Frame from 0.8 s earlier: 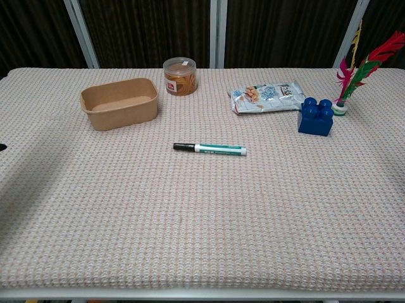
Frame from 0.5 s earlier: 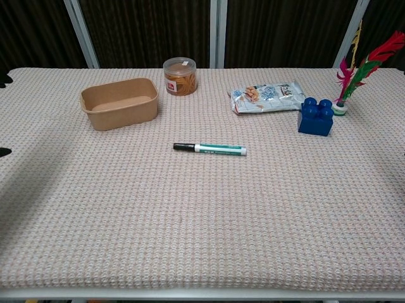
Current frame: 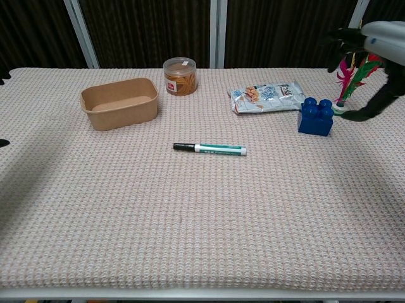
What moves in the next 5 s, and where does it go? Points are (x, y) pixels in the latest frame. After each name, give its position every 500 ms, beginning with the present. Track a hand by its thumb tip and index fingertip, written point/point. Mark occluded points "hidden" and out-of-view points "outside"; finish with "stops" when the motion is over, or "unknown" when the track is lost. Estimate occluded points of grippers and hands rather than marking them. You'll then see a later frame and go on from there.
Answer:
green and white marker body: (216, 150) (216, 150) (216, 150) (216, 150) (216, 150) (216, 150) (215, 151) (216, 138) (214, 101) (204, 72) (190, 70)
black marker cap: (184, 147) (184, 147) (184, 147) (184, 147) (184, 147) (184, 147) (184, 153) (185, 139) (181, 100) (170, 70) (155, 70)
left robot hand: (8, 143)/(9, 77) (10, 141)/(11, 76) (13, 140)/(14, 77) (18, 142)/(20, 81) (18, 145)/(19, 84) (16, 148)/(17, 88) (16, 150)/(18, 90) (19, 146)/(20, 86) (63, 112)/(65, 59) (110, 83)/(112, 39) (130, 83)/(132, 49)
right robot hand: (344, 116)/(320, 44) (244, 116)/(225, 85) (240, 133)/(227, 114) (239, 148)/(226, 131) (236, 156)/(222, 140) (233, 159)/(221, 143) (232, 158)/(221, 144) (233, 146)/(223, 132) (232, 112)/(223, 96) (223, 84)/(216, 67) (208, 82)/(202, 65)

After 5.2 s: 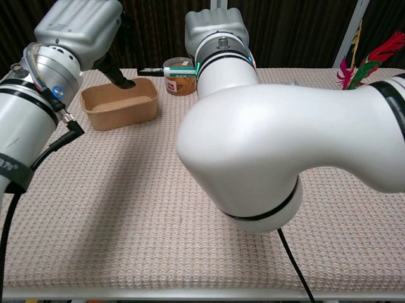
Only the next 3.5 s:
green and white marker body: (186, 72) (175, 73) (174, 73) (175, 75) (177, 76) (190, 75) (232, 113) (233, 137)
black marker cap: (151, 72) (139, 73) (138, 73) (140, 74) (140, 75) (127, 69) (103, 109) (107, 152)
left robot hand: (133, 85)/(137, 56) (139, 82)/(142, 57) (136, 85)/(136, 65) (136, 85)/(134, 68) (137, 84)/(134, 70) (123, 78)/(119, 66) (99, 117)/(94, 109) (105, 161)/(109, 138)
right robot hand: (203, 84)/(197, 66) (191, 85)/(185, 68) (191, 85)/(185, 68) (193, 87)/(186, 69) (194, 88)/(187, 70) (209, 86)/(204, 70) (254, 126)/(243, 108) (254, 149)/(244, 132)

